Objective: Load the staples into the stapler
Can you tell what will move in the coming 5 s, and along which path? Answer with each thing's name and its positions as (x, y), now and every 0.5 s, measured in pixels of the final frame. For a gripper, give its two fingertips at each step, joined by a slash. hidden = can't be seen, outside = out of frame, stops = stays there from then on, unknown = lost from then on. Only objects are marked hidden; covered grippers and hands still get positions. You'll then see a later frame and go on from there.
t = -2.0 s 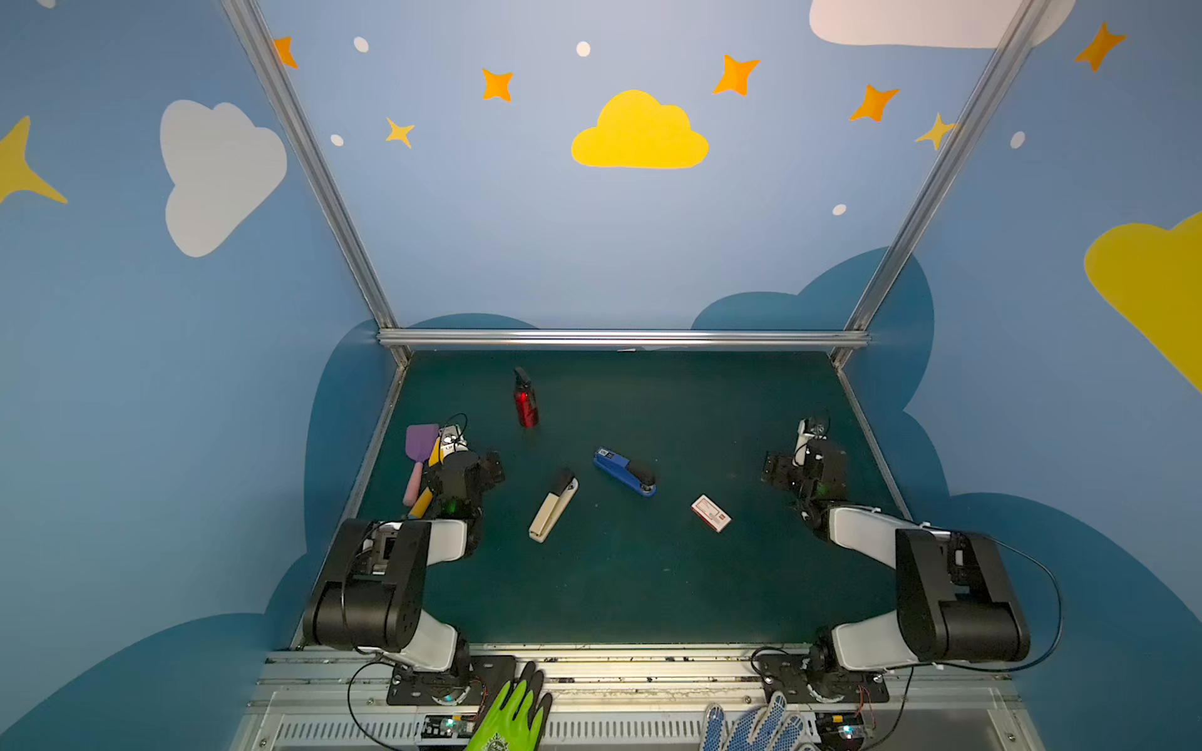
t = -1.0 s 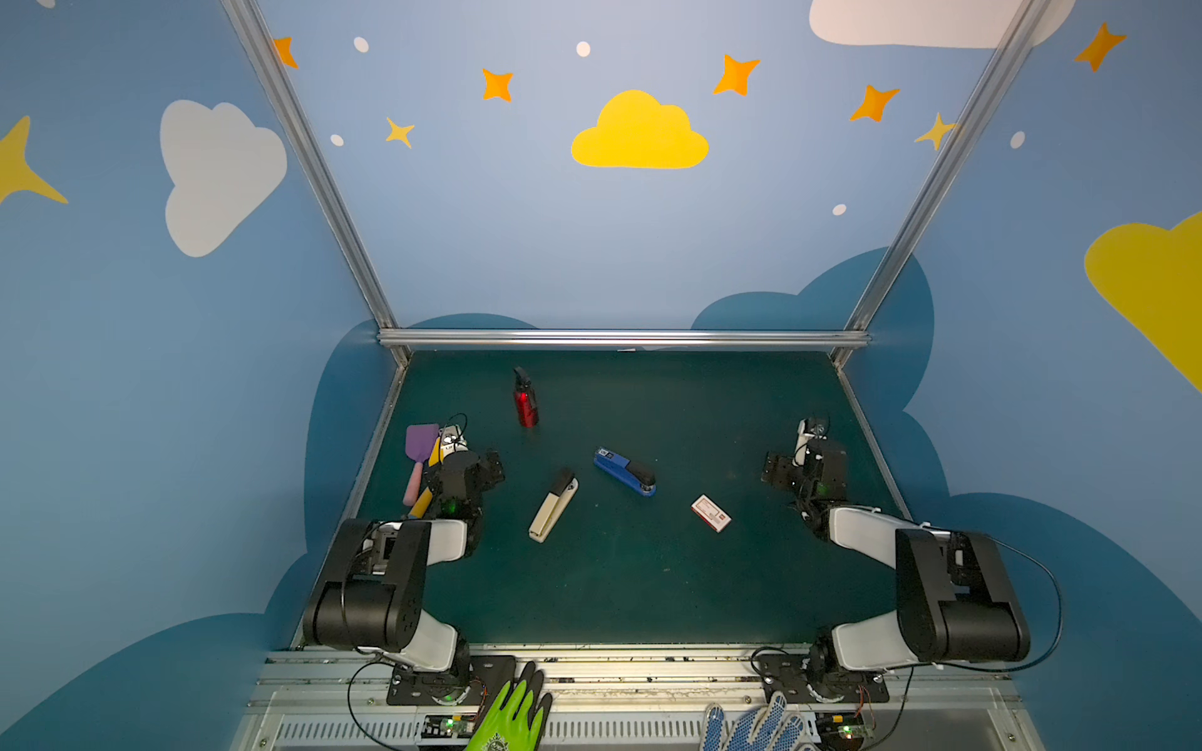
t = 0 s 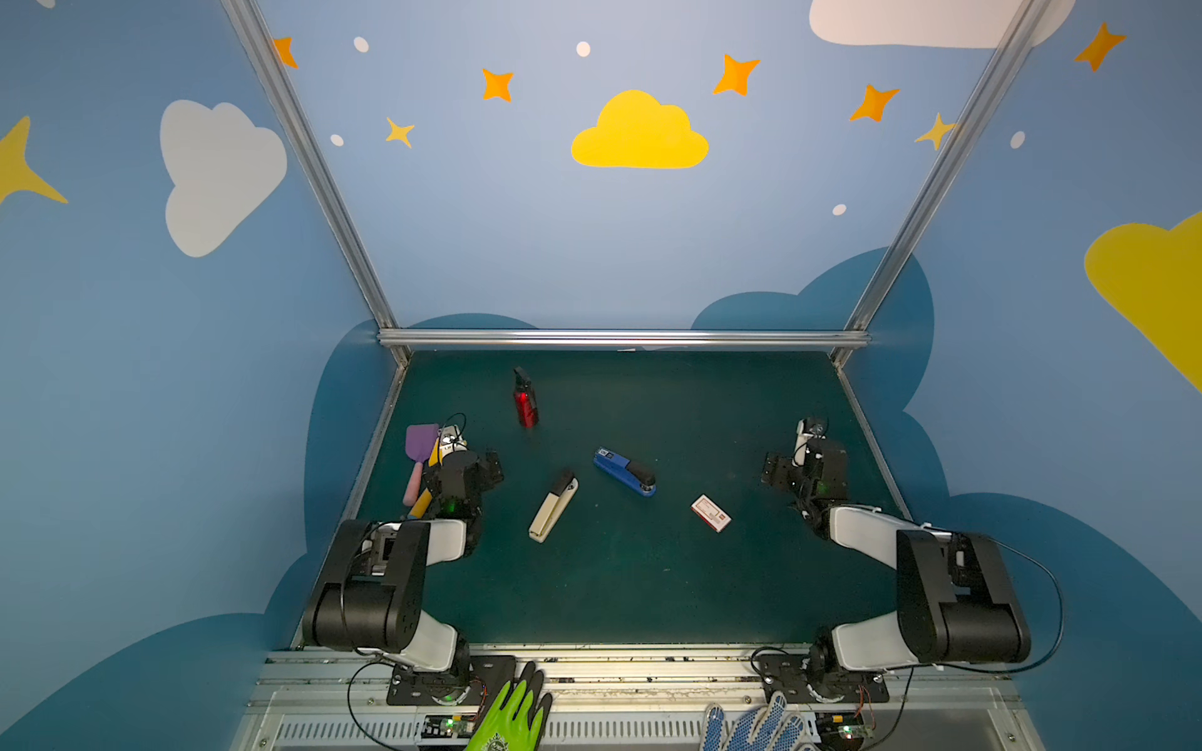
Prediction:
beige stapler: (554, 507) (554, 507) (554, 507) (554, 507) (554, 507) (557, 507) (567, 507) (584, 488) (603, 483) (611, 484) (614, 481)
left gripper: (503, 475)/(498, 456) (485, 430)/(477, 413) (529, 489)/(525, 471) (557, 511)/(559, 492) (564, 495)/(572, 479) (560, 493)/(576, 486) (562, 496)/(580, 492) (584, 481)/(594, 467) (604, 474)/(612, 457) (613, 475)/(621, 458) (614, 472)/(622, 455)
right gripper: (763, 477)/(766, 456) (783, 439)/(787, 419) (716, 453)/(717, 436) (670, 469)/(670, 453) (659, 484)/(660, 469) (646, 483)/(646, 468) (644, 486)/(644, 471) (652, 474)/(652, 459) (639, 456)/(639, 441) (626, 454)/(626, 440) (625, 453)/(625, 440)

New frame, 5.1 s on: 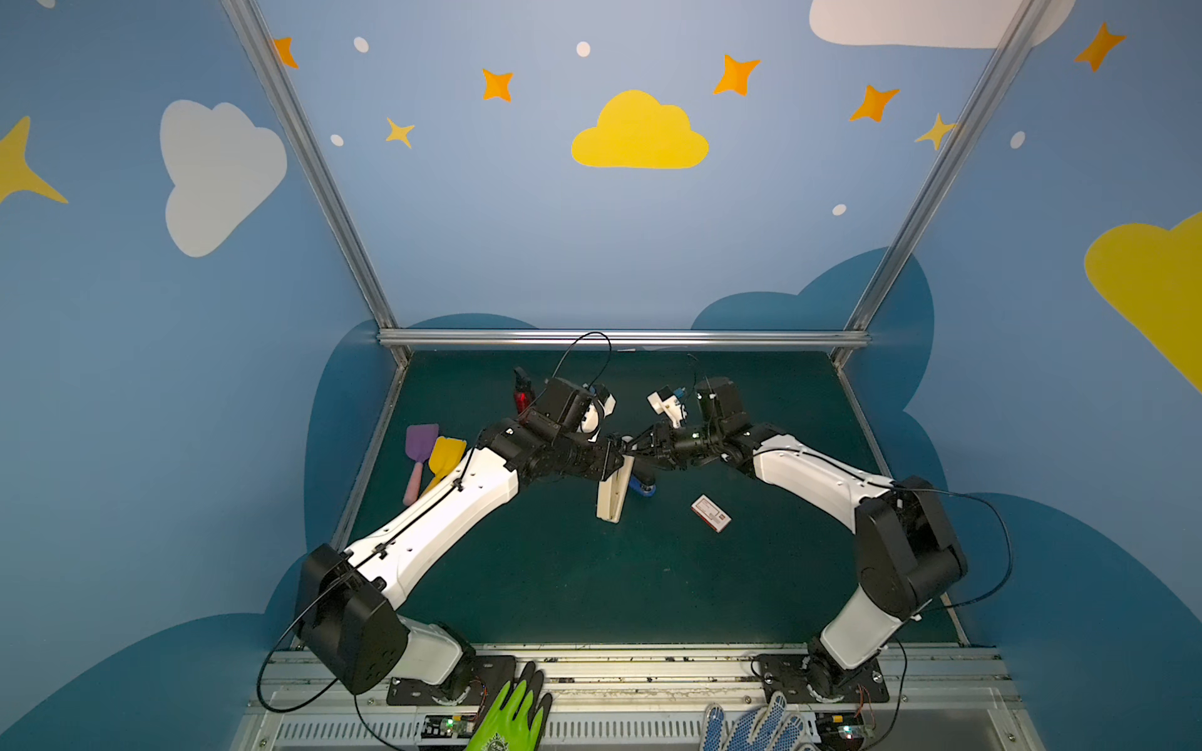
beige stapler: (614, 481) (619, 474) (624, 457) (624, 435) (626, 417) (631, 404) (622, 421) (601, 456) (607, 471) (607, 480) (582, 503)
left gripper: (614, 471)/(622, 454) (612, 467)/(619, 450) (602, 464)/(607, 447) (587, 463)/(589, 446) (579, 463)/(579, 446) (569, 469)/(573, 451) (579, 472)/(586, 454) (603, 466)/(608, 449) (612, 467)/(617, 452) (612, 473)/(618, 456) (588, 499)/(594, 483)
right gripper: (625, 452)/(625, 439) (634, 445)/(634, 432) (647, 430)/(646, 416) (660, 410)/(658, 396) (671, 394)/(668, 380) (689, 379)/(687, 366) (677, 389)/(674, 376) (650, 415)/(646, 402) (644, 421)/(642, 408) (642, 425)/(640, 412) (639, 439)/(639, 426)

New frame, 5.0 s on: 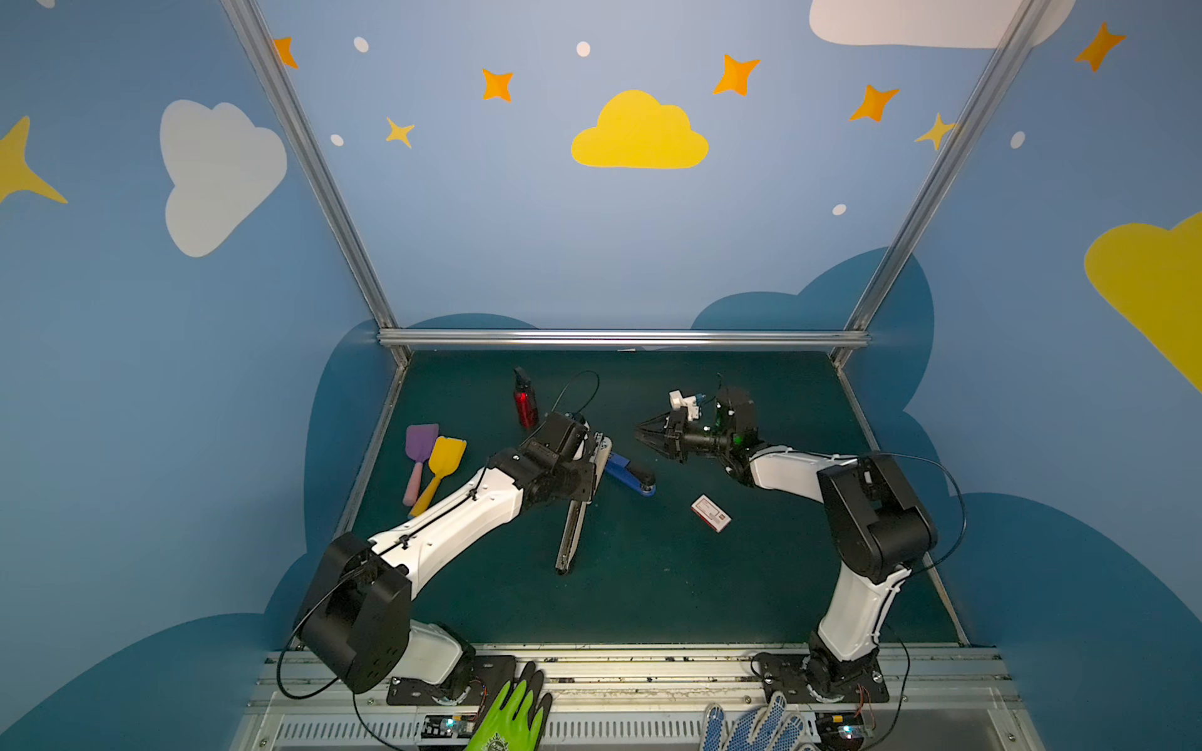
blue stapler: (625, 471) (625, 471) (625, 471) (625, 471) (625, 471) (625, 471) (626, 473) (643, 472) (663, 476) (646, 472) (641, 471)
left gripper: (588, 499)/(594, 483) (565, 495)/(579, 488) (560, 493)/(580, 489) (560, 494)/(581, 490) (560, 499)/(582, 495) (562, 517)/(573, 507) stops
right gripper: (639, 439)/(639, 426) (643, 448)/(643, 435) (641, 463)/(641, 449) (645, 468)/(646, 454) (655, 465)/(656, 450) (651, 457)/(641, 450) (638, 471)/(623, 463) (652, 463)/(636, 459) (670, 474)/(652, 470) (640, 475)/(624, 472) (632, 479)/(617, 472)

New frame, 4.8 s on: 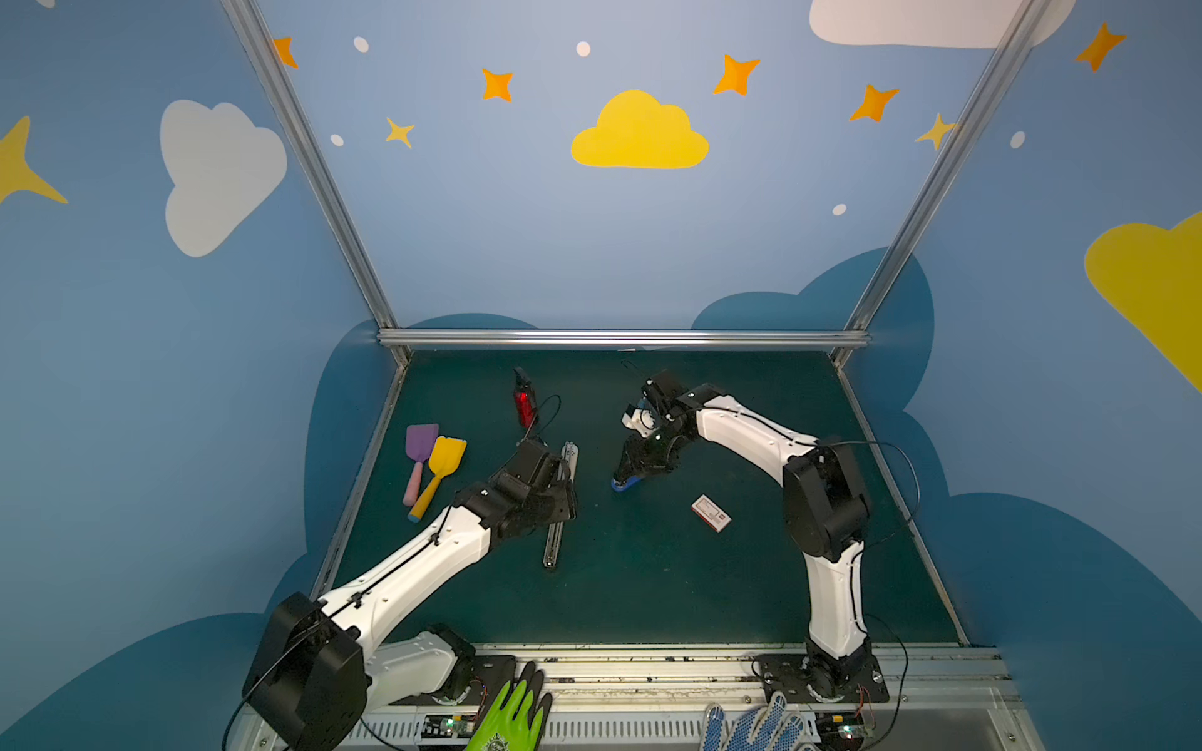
left gripper: (563, 520)/(575, 509) (562, 519)/(572, 504) (560, 518)/(569, 500) (558, 518)/(568, 499) (557, 518)/(566, 499) (557, 518)/(566, 499) (560, 518)/(569, 499) (573, 496)/(581, 478) (585, 478)/(593, 461) (596, 482)/(602, 465) (602, 482)/(607, 466)

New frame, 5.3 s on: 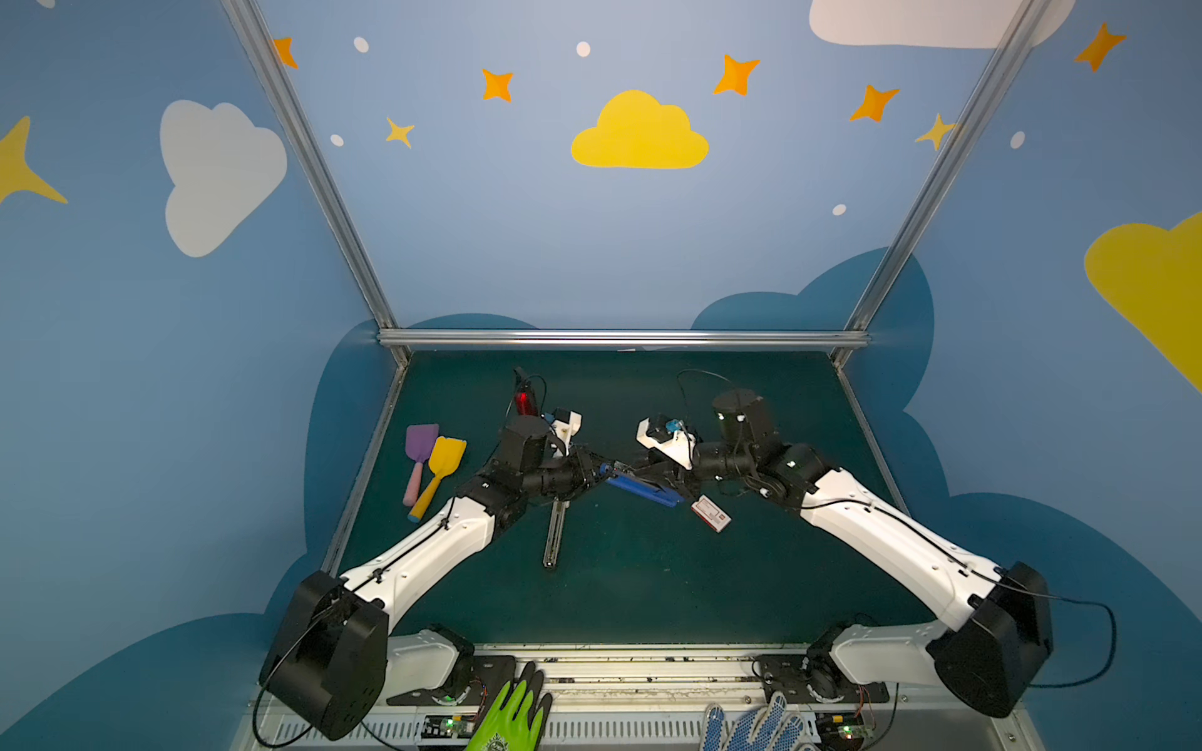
blue stapler: (642, 484) (628, 472) (622, 457) (612, 450) (601, 445) (607, 449) (624, 461) (642, 478) (646, 492) stops
left gripper: (603, 479)/(608, 464) (572, 472)/(576, 457) (552, 468)/(554, 453) (542, 462)/(544, 447) (533, 456)/(535, 441) (545, 460)/(548, 445) (568, 472)/(572, 457) (589, 488)/(592, 473) (597, 502)/(599, 487) (599, 507)/(600, 492) (603, 517)/(603, 502)
right gripper: (639, 479)/(635, 466) (671, 455)/(672, 439) (682, 448)/(688, 433) (690, 442)/(697, 427) (699, 436)/(704, 421) (702, 439)/(708, 424) (692, 463)/(697, 449) (682, 487)/(684, 474) (679, 492)/(679, 479) stops

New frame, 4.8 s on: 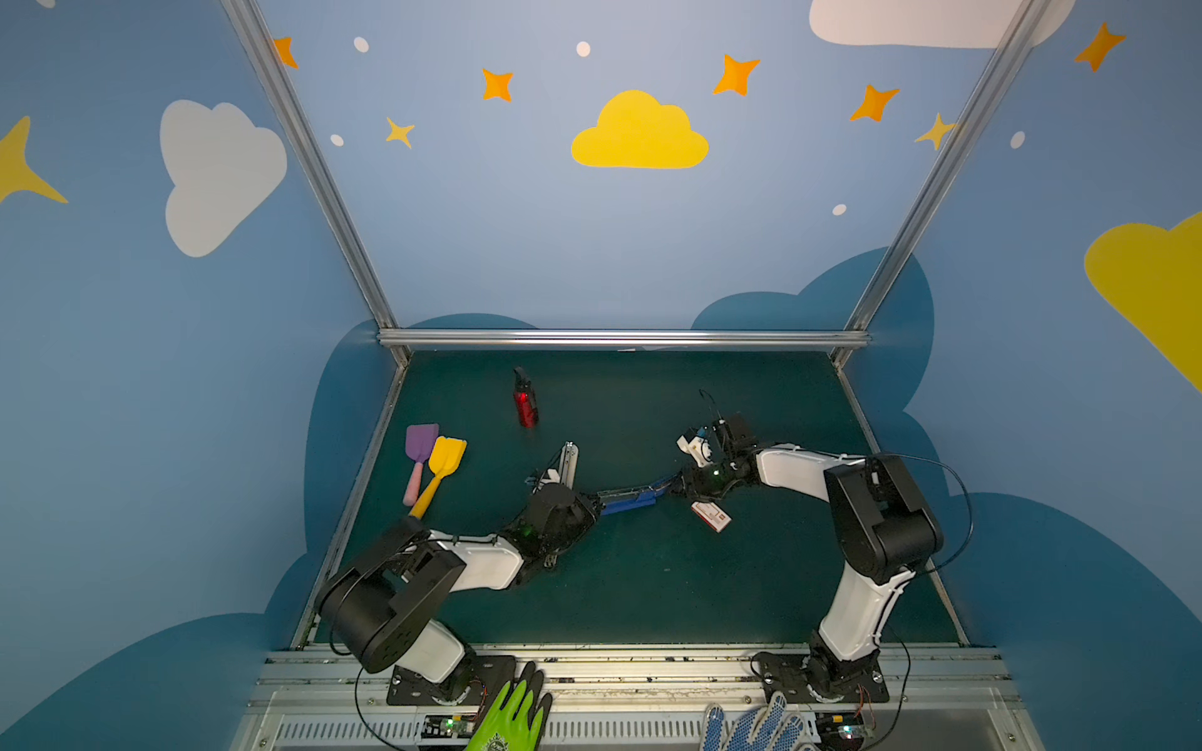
left gripper: (601, 513)/(601, 498) (607, 522)/(607, 507) (610, 529)/(610, 512) (599, 539)/(599, 520) (594, 537)/(595, 518) (582, 531)/(582, 513) (578, 526)/(580, 507) (605, 523)/(607, 504) (632, 524)/(634, 507) (634, 524)/(635, 507) (644, 517)/(647, 500)
right gripper: (674, 492)/(674, 479) (670, 488)/(670, 475) (667, 485)/(665, 472) (663, 481)/(663, 467) (654, 466)/(654, 452) (642, 456)/(642, 443) (668, 475)/(668, 459) (701, 496)/(698, 480) (707, 497)/(703, 483) (690, 493)/(687, 481) (693, 487)/(689, 475)

